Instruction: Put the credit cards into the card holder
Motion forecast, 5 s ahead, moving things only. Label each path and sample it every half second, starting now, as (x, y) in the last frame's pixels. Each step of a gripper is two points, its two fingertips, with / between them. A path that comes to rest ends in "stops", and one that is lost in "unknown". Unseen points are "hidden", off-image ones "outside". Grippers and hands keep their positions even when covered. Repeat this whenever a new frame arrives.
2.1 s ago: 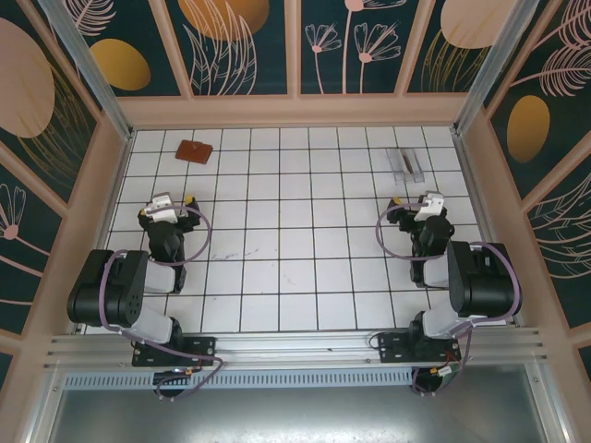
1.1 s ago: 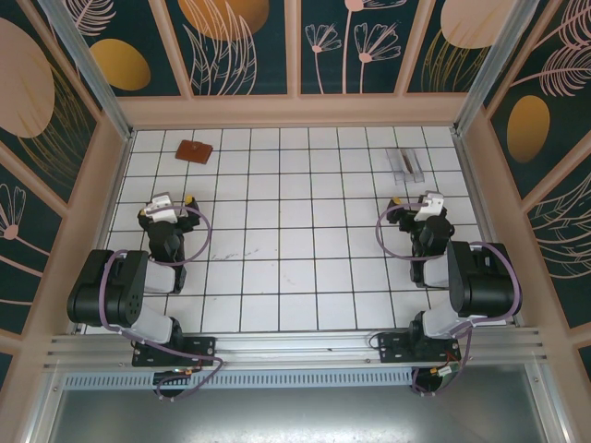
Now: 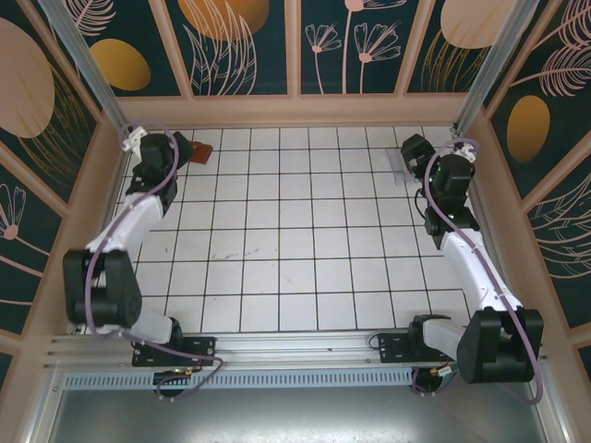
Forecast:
brown leather card holder: (194, 151) (194, 152) (204, 157) (242, 185) (270, 213) (273, 219) (270, 220) (268, 220) (267, 220) (269, 220) (272, 222)
robot's left gripper: (150, 162)/(175, 140) (180, 134)/(205, 122) (194, 150)/(218, 138) (241, 181)/(265, 172) (262, 209)/(285, 206) (235, 227)/(258, 220) (236, 239)/(255, 229) (248, 237)/(258, 230) (243, 220)/(255, 213) (251, 216)/(260, 210) (259, 221)/(264, 218)
robot's right gripper: (414, 139)/(433, 161) (390, 141)/(409, 163) (384, 145)/(405, 166) (380, 155)/(404, 175) (355, 192)/(376, 200) (292, 200)/(302, 199) (284, 218)/(291, 217) (281, 231)/(282, 231) (281, 232)/(283, 233) (278, 220)/(283, 221) (276, 219)/(278, 220)

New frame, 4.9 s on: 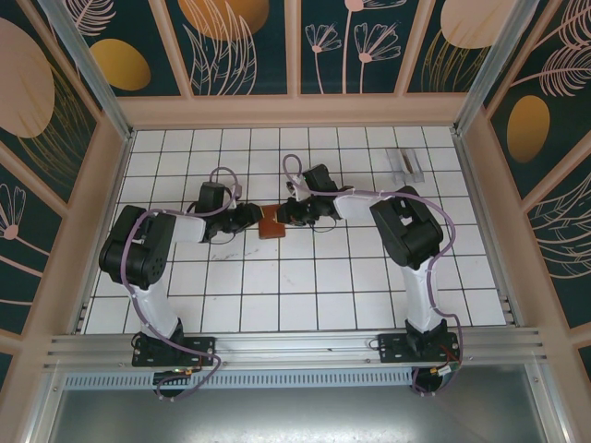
robot's left gripper: (257, 218)/(263, 215) (260, 219)/(266, 214) (253, 225)/(264, 219) (260, 227)/(271, 220) (262, 225)/(271, 219) (265, 222)/(268, 220) (265, 221)/(268, 219) (265, 227)/(272, 223) (268, 224)/(270, 223) (267, 224)/(269, 223) (272, 224)/(273, 224)
robot's right gripper: (276, 220)/(279, 221) (276, 221)/(276, 221) (276, 220)/(282, 221) (283, 219)/(291, 220) (280, 221)/(285, 222) (277, 222)/(282, 223) (277, 219)/(284, 220) (272, 217)/(281, 217) (273, 219)/(282, 219) (276, 217)/(277, 217) (294, 219)/(295, 219)

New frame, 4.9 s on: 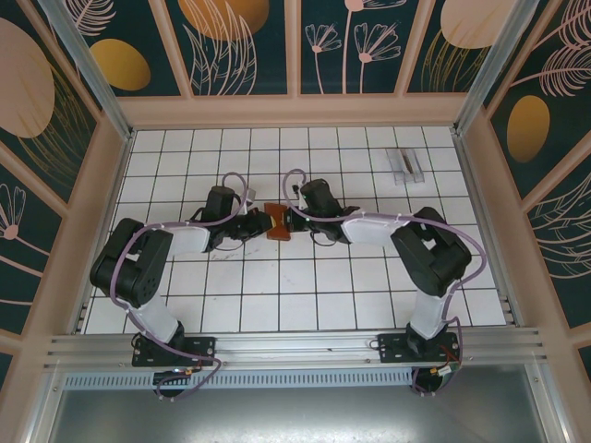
brown leather card holder: (278, 221) (295, 231) (320, 238) (339, 230) (292, 244) (289, 239) (296, 240) stops
robot's left gripper: (273, 224)/(274, 223) (283, 235)/(289, 232) (281, 233)/(293, 226) (282, 233)/(293, 227) (263, 232)/(273, 226) (264, 239)/(274, 234) (271, 238)/(281, 233) (274, 233)/(280, 230) stops
robot's right gripper: (286, 218)/(286, 218) (310, 223)/(310, 223) (312, 222)/(313, 222) (332, 218)/(332, 219) (305, 221)/(305, 221) (330, 237)/(330, 237) (335, 241)/(336, 241) (336, 244)/(336, 244) (336, 239)/(339, 240) (316, 222)/(325, 224) (303, 239)/(308, 241)

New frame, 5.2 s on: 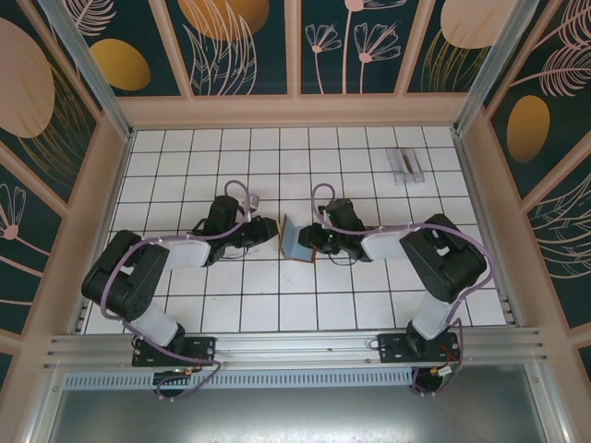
brown leather card holder: (297, 241) (298, 238) (296, 236) (295, 235) (294, 235) (293, 235) (292, 235) (289, 234) stops
robot's right gripper: (299, 239)/(305, 241) (291, 232)/(302, 235) (290, 232)/(301, 235) (289, 232)/(299, 234) (288, 231)/(298, 234) (287, 231)/(298, 233) (286, 231)/(295, 232) (285, 230)/(292, 231) (280, 229)/(288, 230) (280, 226)/(289, 228) (287, 229)/(297, 232)

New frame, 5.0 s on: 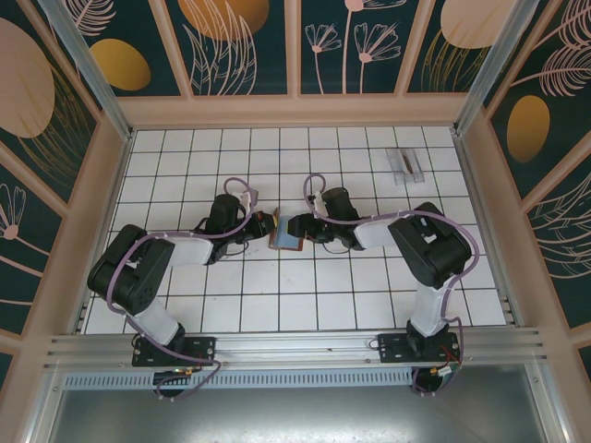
robot's left gripper: (275, 221)/(275, 221) (275, 221)/(275, 221) (273, 221)/(274, 221) (273, 221)/(273, 221) (271, 221)/(272, 221) (267, 225)/(272, 224) stops
robot's right gripper: (287, 229)/(297, 232) (279, 228)/(291, 230) (276, 229)/(288, 232) (275, 231)/(288, 234) (278, 228)/(292, 230) (278, 223)/(293, 226) (279, 226)/(294, 228) (269, 226)/(286, 226) (270, 232)/(289, 229) stops

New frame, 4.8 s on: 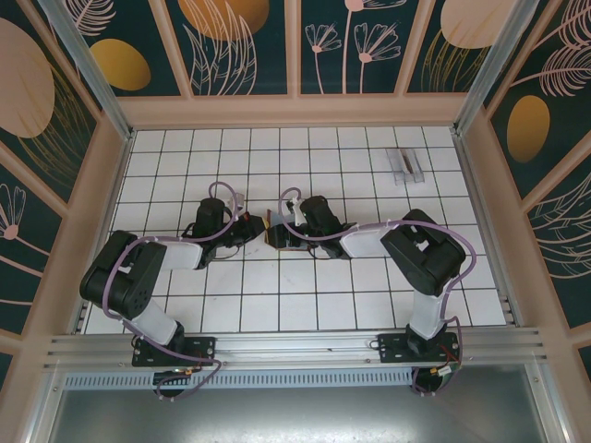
robot's left gripper: (267, 224)/(268, 224) (266, 224)/(267, 224) (264, 227)/(264, 227) (259, 231)/(260, 231) (257, 233)/(258, 232) (257, 233)/(258, 232) (257, 233)/(258, 233) (257, 236)/(257, 235) (258, 235)/(259, 235) (252, 233)/(258, 230) (254, 233)/(261, 228)
robot's right gripper: (269, 235)/(287, 232) (276, 232)/(292, 230) (284, 230)/(297, 229) (285, 230)/(299, 230) (288, 231)/(303, 231) (287, 230)/(305, 231) (287, 229)/(308, 227) (280, 232)/(301, 228) (278, 238)/(300, 230) (267, 240)/(291, 227) (271, 242)/(293, 230)

